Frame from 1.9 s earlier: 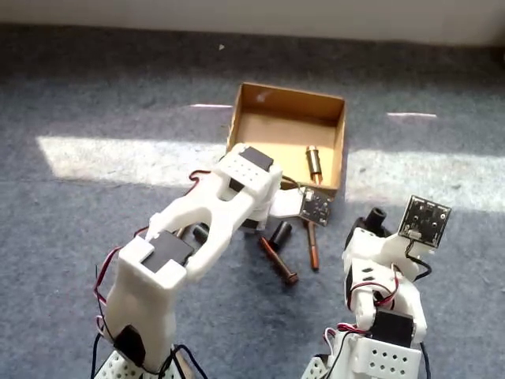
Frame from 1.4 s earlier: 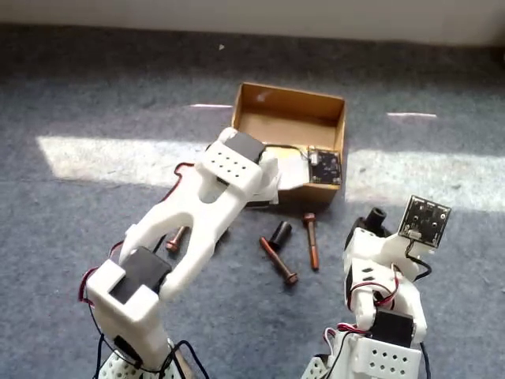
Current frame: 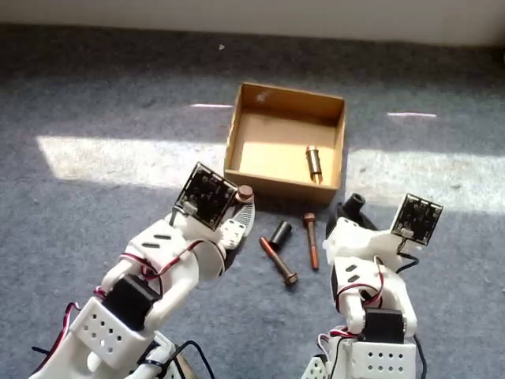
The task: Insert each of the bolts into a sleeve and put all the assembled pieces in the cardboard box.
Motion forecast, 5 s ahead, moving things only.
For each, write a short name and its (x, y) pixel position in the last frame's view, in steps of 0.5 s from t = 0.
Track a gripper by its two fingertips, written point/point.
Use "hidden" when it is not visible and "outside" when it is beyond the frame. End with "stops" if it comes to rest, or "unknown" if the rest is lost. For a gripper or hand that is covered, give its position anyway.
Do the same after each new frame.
copper bolt: (241, 203) (226, 199) (215, 187) (193, 172) (203, 172) (221, 183) (231, 192) (234, 193) (238, 196) (243, 199) (248, 202)
black sleeve: (353, 205) (318, 200) (284, 192) (264, 193) (252, 217) (251, 217) (252, 219) (252, 219) (254, 218) (256, 218) (260, 217)
left gripper: (239, 195)/(251, 199) (219, 186)/(234, 189) (204, 171)/(220, 171) (175, 162)/(192, 156) (185, 160)/(202, 155) (203, 172)/(222, 167) (214, 179)/(232, 177) (216, 180)/(234, 178) (222, 184)/(240, 182) (228, 188)/(246, 187) (233, 190)/(251, 191)
right gripper: (342, 204)/(360, 212) (305, 198)/(325, 205) (271, 193)/(293, 193) (252, 193)/(272, 189) (243, 220)/(259, 209) (242, 220)/(258, 209) (243, 221)/(259, 210) (243, 221)/(260, 211) (245, 221)/(262, 210) (247, 222)/(265, 209) (251, 220)/(266, 207)

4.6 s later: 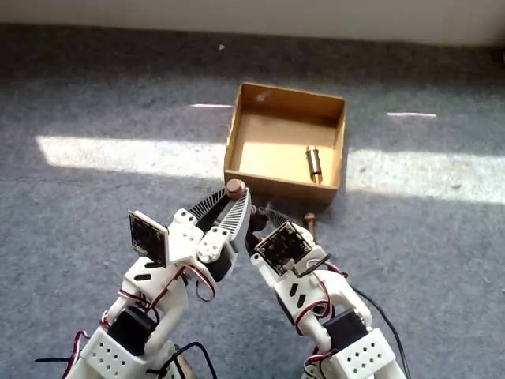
copper bolt: (244, 200) (249, 202) (251, 203) (252, 202) (274, 195) (305, 186) (308, 188) (308, 189) (314, 188) (315, 179) (309, 166)
black sleeve: (256, 218) (260, 217) (257, 211) (257, 207) (277, 200) (306, 190) (308, 191) (308, 192) (314, 191) (315, 181) (309, 167)
left gripper: (229, 189)/(247, 188) (233, 190)/(252, 191) (235, 190)/(255, 192) (236, 188)/(257, 191) (238, 190)/(259, 196) (237, 193)/(256, 201) (215, 192)/(233, 196) (184, 196)/(201, 197) (159, 198)/(176, 198) (151, 200)/(167, 199) (153, 204)/(169, 203)
right gripper: (248, 222)/(266, 209) (252, 219)/(267, 207) (249, 211)/(265, 198) (249, 206)/(266, 191) (267, 193)/(287, 180) (293, 177)/(316, 171) (295, 179)/(320, 175) (296, 180)/(320, 177) (303, 179)/(327, 177) (305, 172)/(326, 170) (299, 161)/(319, 160)

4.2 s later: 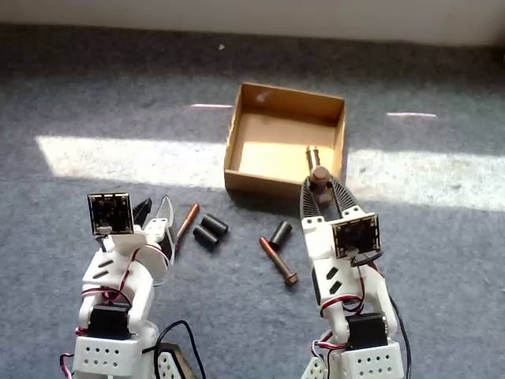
copper bolt: (318, 186) (312, 174) (306, 161) (303, 155) (302, 160) (301, 164) (301, 166) hidden hidden (301, 165) (301, 165)
black sleeve: (318, 189) (313, 175) (307, 161) (304, 152) hidden hidden (303, 173) hidden hidden (303, 173) (303, 173)
left gripper: (150, 198)/(166, 197) (152, 202)/(168, 201) (154, 205)/(170, 204) (155, 208)/(170, 207) (155, 208)/(170, 207) (155, 208)/(170, 208) (145, 206)/(160, 205) (134, 205)/(151, 201) (115, 202)/(131, 197) (103, 201)/(117, 194) (103, 201)/(117, 194)
right gripper: (308, 178)/(331, 176) (303, 168)/(324, 166) (297, 157)/(317, 156) (294, 151)/(313, 150) (293, 152)/(314, 151) (293, 153)/(315, 152) (287, 164)/(310, 160) (267, 189)/(290, 183) (246, 208)/(267, 199) (224, 219)/(244, 207) (207, 224)/(226, 213)

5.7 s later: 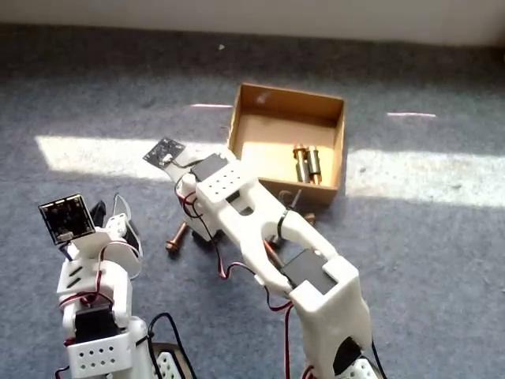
black sleeve: hidden hidden hidden hidden (307, 227) (322, 230) (348, 223) (378, 219) (392, 220) (408, 219) (408, 219)
left gripper: (103, 201)/(117, 194) (103, 201)/(117, 194) (102, 200)/(117, 194) (101, 198)/(116, 192) (101, 198)/(116, 192) (101, 198)/(116, 192) (102, 198)/(123, 193) (134, 197)/(154, 202) (181, 215)/(196, 230) (208, 232)/(215, 254) (237, 243)/(234, 264)
right gripper: (204, 231)/(221, 219) (207, 231)/(221, 220) (222, 220)/(237, 211) (278, 207)/(296, 201) (299, 229)/(317, 225) (312, 235)/(331, 234) (337, 226)/(357, 229) (366, 219)/(386, 226) (380, 218)/(400, 227) (395, 217)/(415, 227) (395, 217)/(415, 227)

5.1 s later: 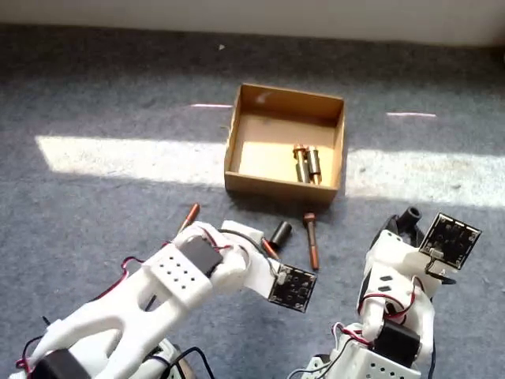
black sleeve: (408, 219) (408, 219) (408, 219) (408, 219) (408, 219) (408, 219) (379, 212) (339, 209) (296, 216) (253, 222) (236, 229)
copper bolt: (279, 261) (279, 261) hidden hidden hidden hidden hidden (217, 207) (200, 195) (183, 184) (193, 187)
left gripper: (242, 245)/(238, 266) (270, 251)/(262, 271) (282, 260)/(271, 277) (286, 266)/(275, 278) (282, 262)/(276, 269) (262, 227)/(266, 234) (236, 210)/(246, 215) (211, 198)/(225, 199) (187, 185)/(202, 183) (164, 172)/(180, 167) (172, 174)/(189, 168)
right gripper: (395, 217)/(415, 227) (395, 217)/(415, 227) (395, 217)/(415, 227) (395, 217)/(415, 227) (395, 217)/(415, 227) (395, 217)/(415, 227) (366, 212)/(386, 218) (328, 211)/(347, 214) (285, 219)/(305, 216) (243, 227)/(262, 219) (226, 234)/(244, 223)

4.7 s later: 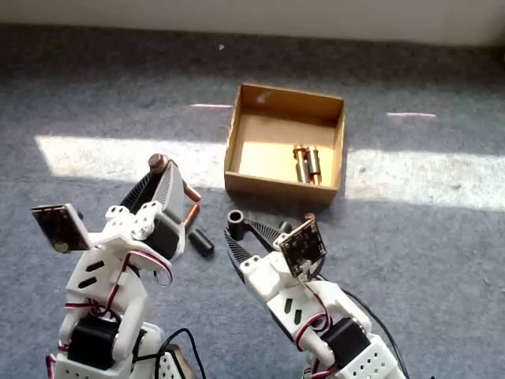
black sleeve: (236, 224) (236, 232) (238, 234) (241, 230) (245, 225) (251, 228) (260, 225) (269, 222) (279, 219) (286, 217) (290, 217)
copper bolt: (176, 179) (204, 193) (222, 202) (228, 205) (234, 208) (248, 221) (258, 221) (267, 218) (278, 215) (286, 213) (290, 213)
left gripper: (155, 167)/(171, 160) (184, 178)/(201, 173) (204, 188)/(222, 183) (211, 193)/(229, 190) (218, 198)/(236, 196) (238, 213)/(255, 218) (242, 215)/(258, 222) (232, 212)/(248, 220) (187, 208)/(203, 211) (150, 211)/(166, 210) (146, 240)/(165, 241)
right gripper: (226, 230)/(245, 220) (226, 237)/(244, 224) (228, 240)/(246, 225) (233, 237)/(251, 222) (238, 234)/(256, 219) (245, 232)/(262, 219) (252, 227)/(270, 214) (260, 222)/(279, 209) (268, 216)/(289, 206) (275, 212)/(297, 204) (279, 212)/(301, 204)

